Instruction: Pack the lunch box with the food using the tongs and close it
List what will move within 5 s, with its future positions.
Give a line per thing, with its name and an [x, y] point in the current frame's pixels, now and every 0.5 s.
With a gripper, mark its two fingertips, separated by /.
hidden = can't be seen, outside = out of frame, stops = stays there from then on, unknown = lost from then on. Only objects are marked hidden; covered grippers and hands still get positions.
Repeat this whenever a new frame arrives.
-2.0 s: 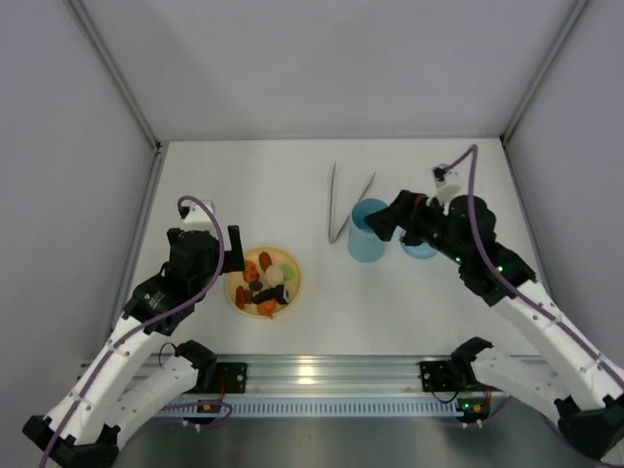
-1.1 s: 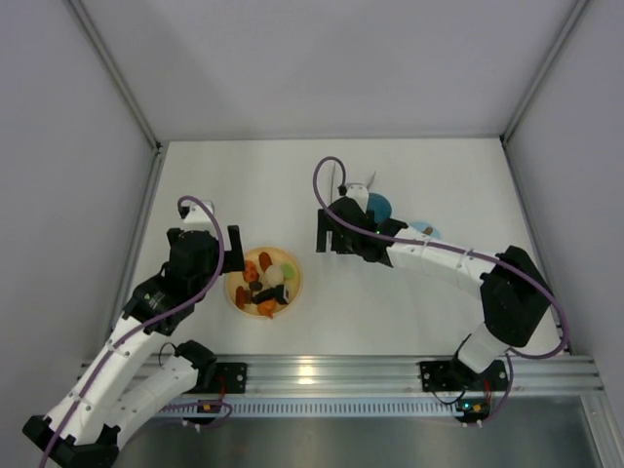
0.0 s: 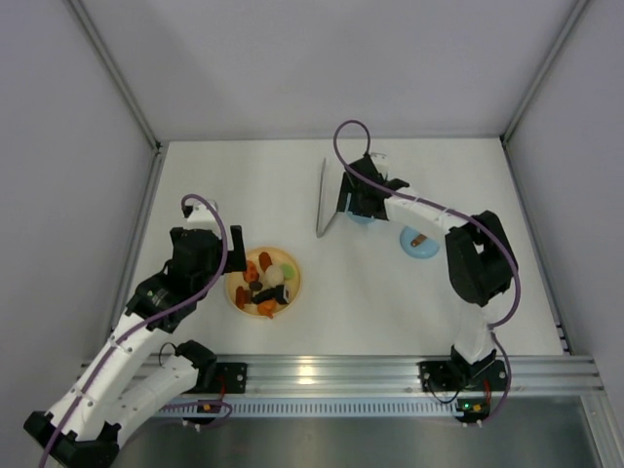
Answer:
blue cylindrical lunch box: [364, 196] [367, 188] [367, 185] [366, 181] [365, 180] [366, 181] [364, 183] [359, 183] [366, 179] stops
right gripper: [340, 210]/[371, 216] [325, 217]/[359, 226] [310, 212]/[343, 223] [305, 208]/[338, 221] [308, 210]/[339, 220] [313, 216]/[342, 224] [315, 224]/[343, 230] [314, 233]/[339, 236] [314, 230]/[340, 232] [309, 221]/[339, 221] [311, 225]/[337, 222]

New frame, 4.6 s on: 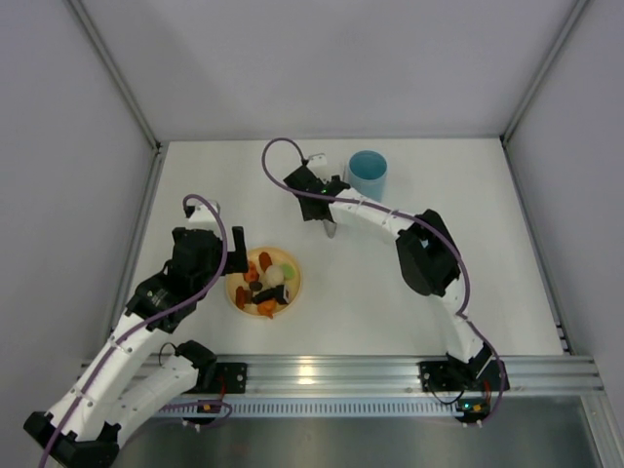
blue cylindrical lunch box: [366, 179] [366, 179] [371, 181] [384, 184] stops
metal tongs: [330, 200] [330, 200] [335, 210] [348, 235] [347, 250] [346, 250] [346, 250] [346, 250] [350, 250] [356, 250] [362, 250]
left gripper: [178, 229]/[238, 227] [179, 229]/[239, 227] [180, 229]/[239, 227] [180, 229]/[239, 227] [180, 229]/[240, 227] [181, 229]/[240, 227] [182, 228]/[241, 227] [182, 228]/[240, 227] [173, 232]/[232, 228] [159, 241]/[219, 232] [160, 243]/[219, 234]
right gripper: [307, 218]/[338, 218] [312, 227]/[336, 223] [320, 240]/[343, 235] [337, 267]/[359, 261] [338, 287]/[364, 282] [332, 277]/[364, 275] [328, 270]/[363, 266] [330, 267]/[361, 264] [339, 266]/[362, 263] [352, 267]/[370, 264] [361, 271]/[377, 266]

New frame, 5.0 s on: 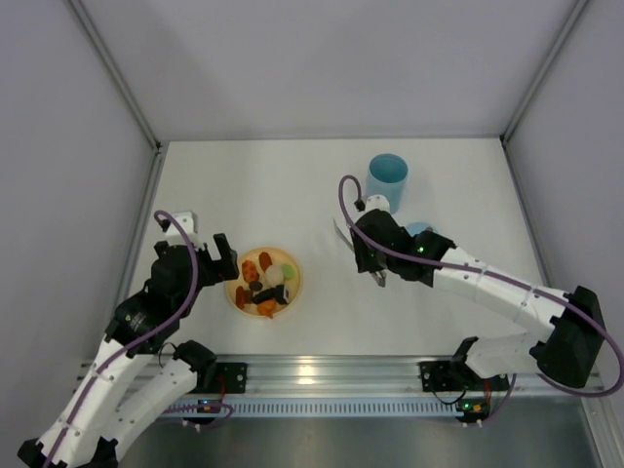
metal tongs: [363, 250] [325, 276] [305, 289] [298, 292] stops
right gripper: [362, 271]/[377, 266] [333, 299]/[349, 288] [311, 311]/[329, 300] [304, 315]/[321, 304] [302, 314]/[317, 304] [302, 310]/[314, 301] [303, 308]/[316, 299] stops

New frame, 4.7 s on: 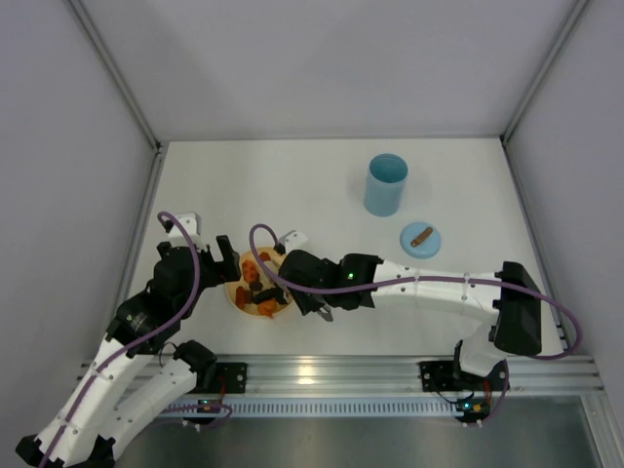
metal tongs: [296, 290] [296, 290] [296, 290] [296, 290] [294, 291] [293, 290] [293, 284] [323, 243] [390, 192] [400, 188] [402, 187]
round white bun: [272, 275] [272, 275] [272, 275] [272, 275] [271, 274] [270, 273] [268, 266] [295, 220] [373, 168] [382, 166] hidden
right gripper: [304, 313]/[320, 302] [304, 313]/[320, 302] [303, 313]/[320, 302] [302, 313]/[320, 303] [301, 314]/[318, 303] [302, 312]/[316, 303] [302, 305]/[315, 297] [330, 263]/[345, 256] [391, 209]/[406, 204] [400, 203]/[415, 199] [400, 202]/[419, 198]

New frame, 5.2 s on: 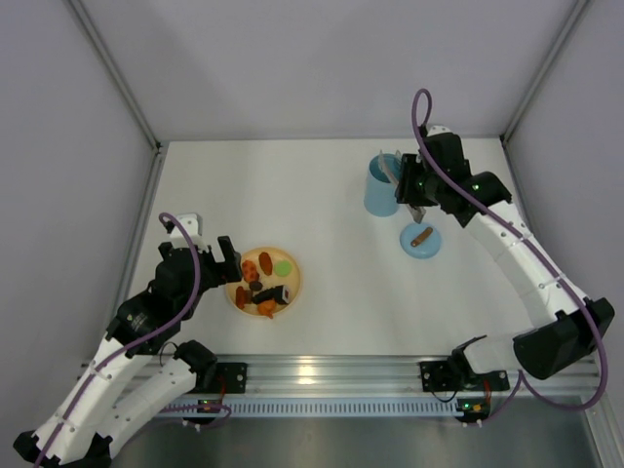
metal tongs: [403, 186] [383, 203] [322, 270] [310, 295] [304, 301] [306, 309] [308, 309] [306, 305] [329, 270] [370, 217] [395, 184]
black and white sushi roll: [282, 294] [282, 294] [282, 294] [282, 294] [282, 294] [282, 294] [282, 292] [279, 286] [306, 250] [354, 196] [386, 160]
right gripper: [400, 202]/[420, 198] [384, 224]/[406, 218] [334, 294]/[351, 281] [319, 321]/[336, 306] [313, 327]/[330, 311] [313, 331]/[331, 317] [315, 330]/[330, 318] [314, 325]/[328, 314] [335, 288]/[350, 279] [372, 232]/[387, 226] [393, 197]/[411, 193]

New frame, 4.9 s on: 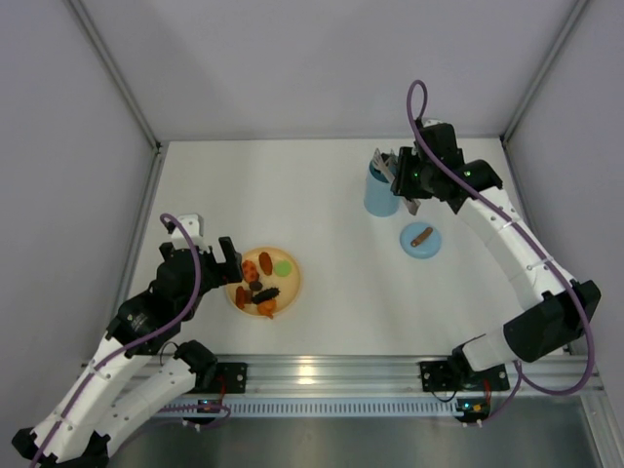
metal tongs: [398, 181] [373, 201] [348, 222] [325, 247] [305, 280] [291, 283] [285, 279] [284, 278] [287, 273] [293, 263] [325, 228]
reddish-brown chicken wing: [265, 263] [265, 263] [265, 263] [265, 263] [265, 263] [265, 263] [265, 263] [265, 262] [266, 255] [271, 243] [301, 201]
right gripper: [396, 194]/[413, 190] [374, 218]/[393, 211] [353, 242]/[372, 232] [331, 269]/[351, 256] [310, 300]/[329, 287] [295, 302]/[314, 290] [287, 298]/[306, 287] [286, 297]/[305, 287] [290, 292]/[307, 282] [298, 282]/[313, 273] [330, 250]/[344, 243]

